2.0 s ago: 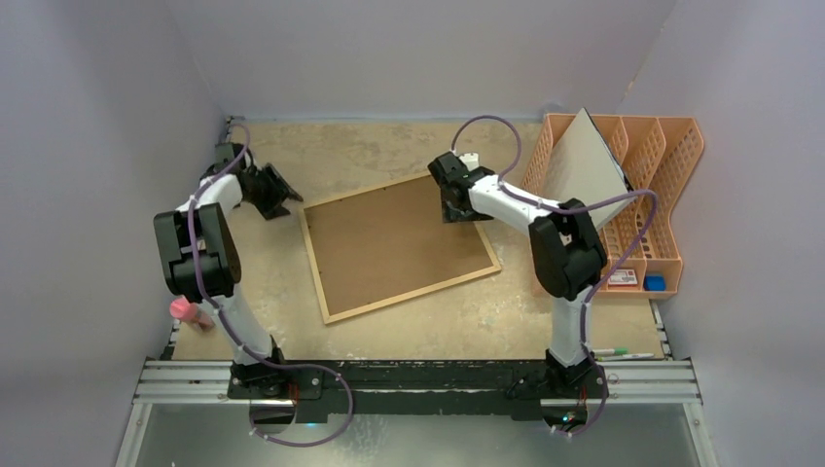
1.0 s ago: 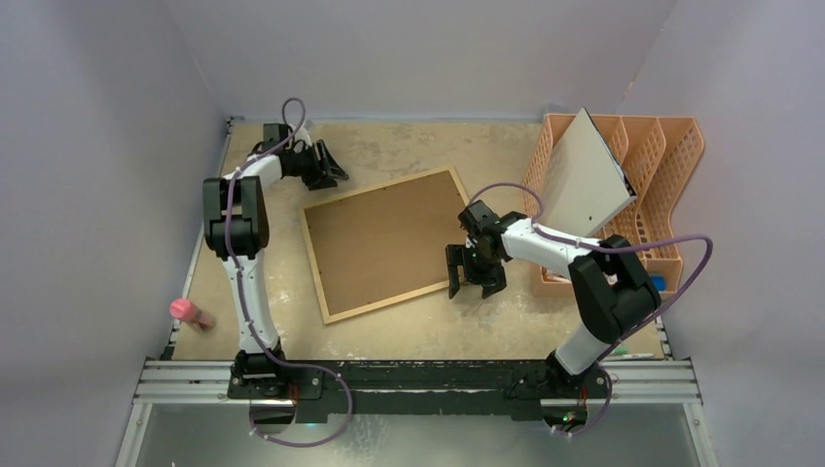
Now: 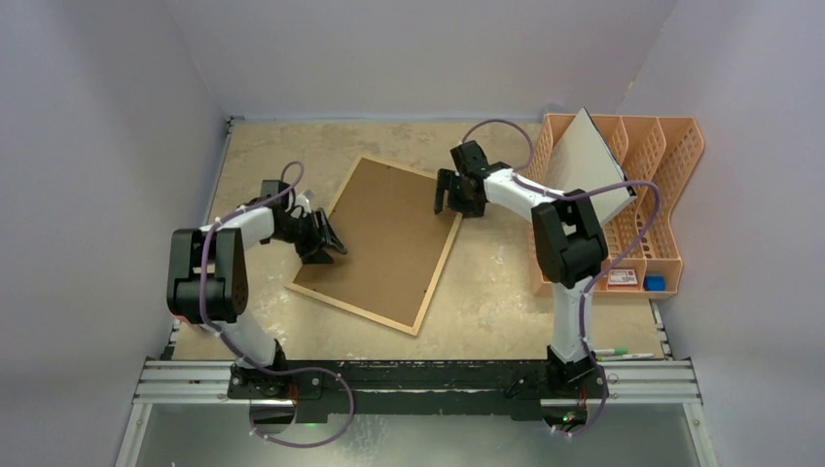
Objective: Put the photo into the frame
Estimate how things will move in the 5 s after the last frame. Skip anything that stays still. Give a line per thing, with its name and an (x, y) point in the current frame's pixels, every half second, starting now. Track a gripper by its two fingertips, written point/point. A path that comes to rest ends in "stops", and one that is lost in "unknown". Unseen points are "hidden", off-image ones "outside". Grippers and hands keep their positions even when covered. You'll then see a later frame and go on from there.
wooden picture frame with cat photo: (382, 240) (382, 236) (382, 236) (388, 238) (406, 242) (406, 243) (410, 243) (412, 240) (411, 236) (411, 233) (409, 226)
robot's left gripper: (333, 259)/(346, 250) (329, 270)/(343, 261) (291, 232)/(318, 217) (322, 254)/(334, 244) (323, 275)/(337, 262) (295, 281)/(312, 265) (297, 282)/(315, 266) (316, 282)/(334, 265) (341, 290)/(353, 274) (352, 288)/(359, 277) (356, 265)/(359, 261)
robot's right gripper: (437, 213)/(463, 217) (437, 199)/(462, 202) (453, 182)/(479, 186) (404, 203)/(428, 204) (343, 232)/(365, 231) (337, 258)/(357, 254) (352, 263)/(353, 263) (354, 260)/(354, 260) (350, 246)/(350, 246) (347, 249)/(347, 249) (346, 224)/(361, 226)

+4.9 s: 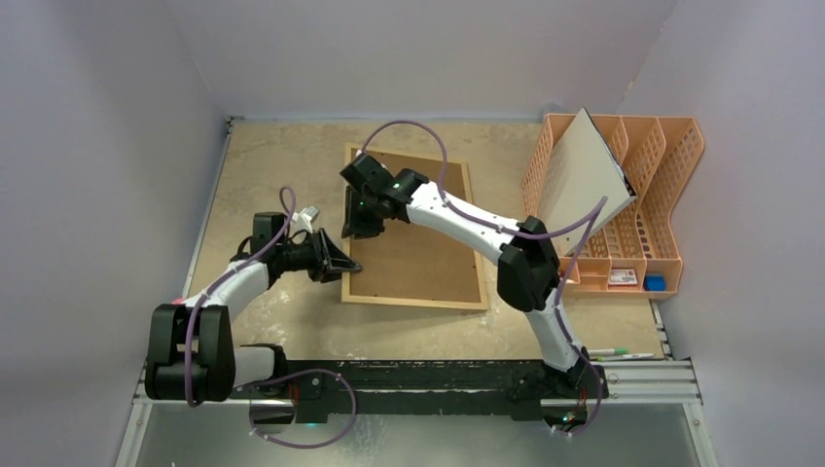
wooden picture frame with cat photo: (411, 230) (391, 198) (375, 170) (372, 161) (381, 159) (390, 166) (397, 176) (413, 196) (426, 200) (389, 220) (378, 238)
robot's left gripper: (357, 270)/(360, 266) (342, 218)/(347, 215) (321, 164)/(327, 162) (327, 151)/(334, 151) (351, 156)/(359, 158) (363, 155)/(370, 158) (383, 164)/(397, 172) (394, 147)/(415, 165) (347, 183)/(374, 178) (313, 212)/(339, 202) (295, 230)/(320, 217)
robot's right gripper: (346, 233)/(355, 234) (376, 170)/(403, 176) (391, 145)/(423, 153) (379, 133)/(410, 143) (380, 116)/(410, 133) (391, 101)/(421, 119) (404, 108)/(430, 125) (436, 128)/(452, 139) (456, 168)/(466, 173) (433, 193)/(439, 195) (420, 217)/(425, 220)

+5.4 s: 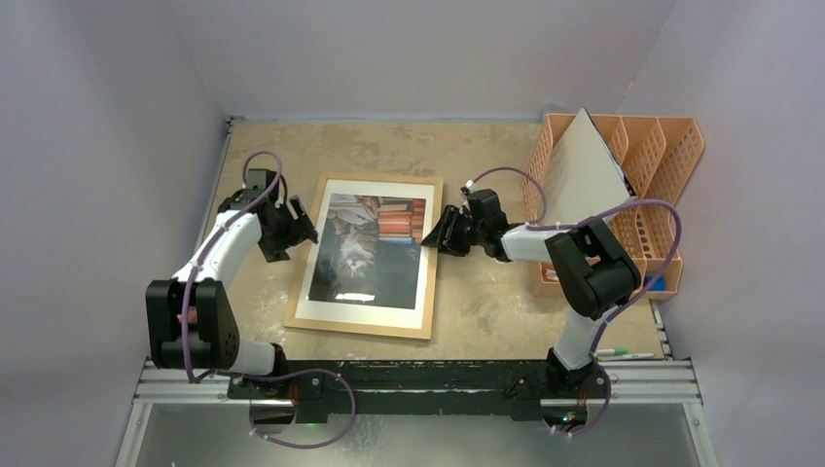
wooden picture frame with cat photo: (370, 254) (370, 254) (370, 254) (371, 253) (378, 250) (385, 242) (371, 231) (372, 234) (375, 237) stops
robot's left gripper: (289, 256)/(316, 241) (279, 300)/(306, 275) (295, 331)/(315, 304) (303, 331)/(323, 305) (301, 317)/(322, 292) (295, 260)/(315, 240) (295, 195)/(315, 181) (320, 169)/(338, 159) (288, 167)/(311, 154) (295, 249)/(317, 228) (308, 267)/(329, 247)
robot's right gripper: (424, 242)/(435, 247) (427, 191)/(450, 199) (403, 156)/(426, 162) (391, 159)/(415, 161) (401, 179)/(425, 178) (439, 207)/(464, 206) (431, 245)/(455, 244) (415, 291)/(440, 288) (422, 242)/(452, 240) (411, 177)/(439, 177) (411, 195)/(437, 194)

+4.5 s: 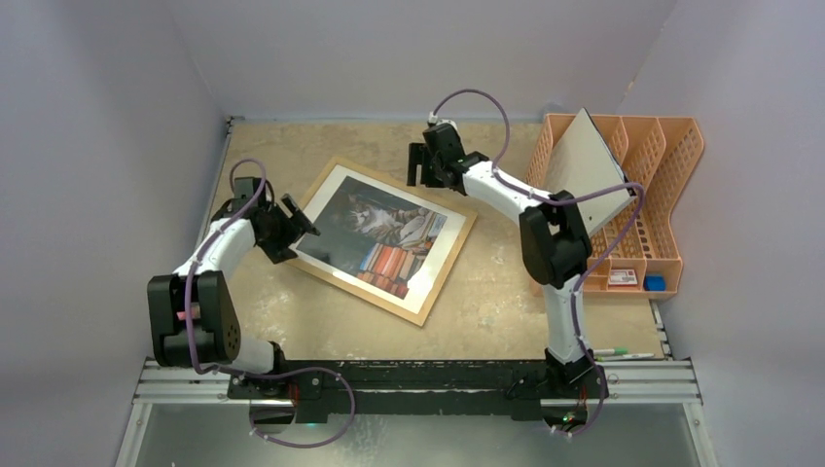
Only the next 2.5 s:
robot's left gripper: (297, 253)/(318, 231) (308, 266)/(329, 246) (311, 246)/(332, 227) (315, 218)/(334, 201) (305, 206)/(327, 190) (247, 189)/(280, 171)
robot's right gripper: (412, 179)/(439, 180) (411, 196)/(437, 195) (426, 208)/(451, 206) (432, 250)/(456, 252) (450, 212)/(478, 219) (504, 193)/(540, 209)

